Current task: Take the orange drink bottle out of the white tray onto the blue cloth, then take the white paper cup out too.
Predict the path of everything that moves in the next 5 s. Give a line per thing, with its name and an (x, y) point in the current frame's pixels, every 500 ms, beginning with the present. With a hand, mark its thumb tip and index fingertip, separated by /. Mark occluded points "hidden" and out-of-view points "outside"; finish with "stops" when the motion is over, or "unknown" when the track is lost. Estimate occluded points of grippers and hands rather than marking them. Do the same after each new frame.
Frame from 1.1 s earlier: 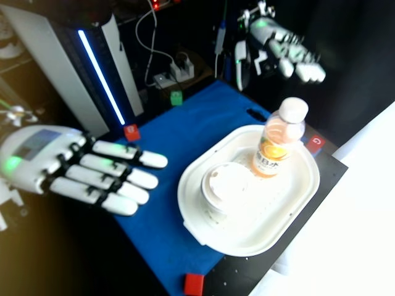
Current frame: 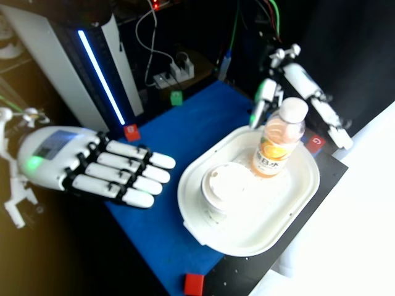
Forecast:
orange drink bottle: (279, 139) (278, 138) (269, 102) (239, 68) (216, 77) (214, 97) stops
white lidded paper cup: (224, 194) (224, 194) (224, 194) (224, 194) (224, 194) (224, 194) (224, 194) (224, 194) (224, 194) (223, 191) (216, 178)
left robot hand: (114, 157)/(174, 163) (116, 156)/(176, 162) (115, 157)/(175, 164) (116, 158)/(175, 164) (117, 158)/(176, 164) (117, 158)/(176, 165) (149, 158)/(206, 163) (186, 162)/(243, 174) (213, 169)/(272, 194) (224, 169)/(275, 203) (218, 156)/(255, 192)
right robot hand: (253, 127)/(341, 146) (254, 137)/(316, 144) (245, 110)/(296, 115) (221, 81)/(257, 93) (204, 81)/(234, 94) (199, 83)/(238, 96) (212, 66)/(262, 74) (223, 63)/(281, 68) (226, 68)/(294, 68) (228, 68)/(297, 69) (230, 67)/(299, 68)

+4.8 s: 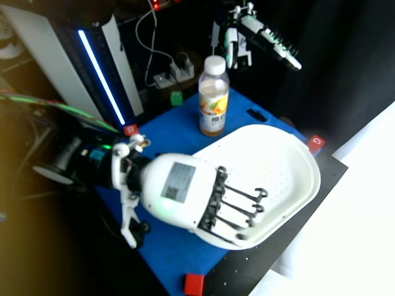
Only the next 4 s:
white lidded paper cup: (221, 186) (209, 165) (185, 150) (161, 134) (151, 134) (149, 145) (147, 152) stops
left robot hand: (222, 165)/(262, 200) (213, 143)/(244, 180) (185, 132)/(214, 160) (156, 120)/(185, 139) (141, 118)/(174, 132) (134, 120)/(176, 134) (117, 121)/(166, 126) (84, 117)/(137, 104) (59, 114)/(114, 87)
right robot hand: (230, 67)/(299, 68) (230, 67)/(300, 67) (231, 66)/(301, 66) (232, 66)/(302, 65) (233, 66)/(303, 64) (235, 67)/(303, 63) (236, 67)/(304, 62) (236, 66)/(306, 60) (236, 65)/(307, 59)

